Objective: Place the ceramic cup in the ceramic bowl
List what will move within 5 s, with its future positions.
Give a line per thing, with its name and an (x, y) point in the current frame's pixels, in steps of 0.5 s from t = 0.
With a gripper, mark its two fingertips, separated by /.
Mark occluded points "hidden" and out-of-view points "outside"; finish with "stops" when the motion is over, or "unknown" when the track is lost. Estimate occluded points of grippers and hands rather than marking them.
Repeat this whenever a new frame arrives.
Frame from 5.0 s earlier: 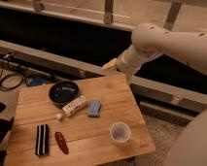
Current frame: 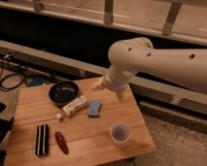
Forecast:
robot's right gripper: (96, 91)/(122, 101) (98, 94)/(124, 104) (100, 99)/(126, 109) (99, 106)/(126, 117) (102, 112)/(129, 124) (105, 117)/(132, 130) (106, 118)/(132, 132) (107, 119)/(133, 134) (107, 120)/(132, 135) (107, 120)/(131, 135) (116, 118)/(140, 133)

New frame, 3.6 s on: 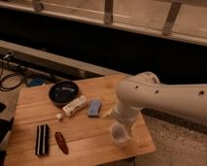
translucent white cup: (120, 134) (120, 134) (120, 134) (120, 134) (120, 134) (120, 134) (119, 132) (116, 129) (113, 126) (110, 123) (107, 119)
robot's right gripper: (107, 119)/(132, 134) (107, 120)/(132, 135) (108, 120)/(132, 135) (118, 118)/(141, 133) (120, 122)/(143, 137) (117, 122)/(140, 136) (116, 123)/(140, 137) (120, 125)/(144, 140) (123, 130)/(145, 146) (124, 135)/(137, 143) (124, 132)/(131, 136)

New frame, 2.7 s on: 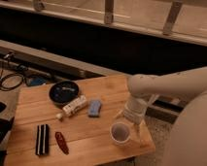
translucent white cup: (120, 134) (117, 131) (115, 128) (112, 124) (109, 121) (106, 118) (103, 115) (100, 112) (96, 109) (91, 105) (86, 102)
robot's right gripper: (116, 122)/(139, 136) (117, 124)/(141, 138) (122, 127)/(145, 143) (123, 133)/(143, 146) (124, 134)/(136, 142) (125, 131)/(128, 133) (120, 123)/(123, 125) (112, 114)/(115, 116) (102, 107)/(105, 108) (94, 102)/(96, 102) (81, 94)/(84, 94)

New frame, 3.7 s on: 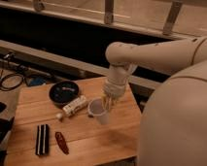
translucent white cup: (99, 110) (94, 107) (89, 104) (84, 101) (79, 98) (74, 95) (69, 92) (64, 88) (59, 85) (55, 82) (55, 79)
robot's right gripper: (108, 111)/(111, 112) (97, 104)/(100, 105) (89, 99)/(92, 100) (80, 92)/(83, 93) (80, 87)/(82, 88) (75, 78)/(79, 80) (70, 82)/(72, 83) (62, 83)/(64, 84) (62, 81)/(64, 82) (61, 82)/(63, 83) (63, 80)/(65, 81)

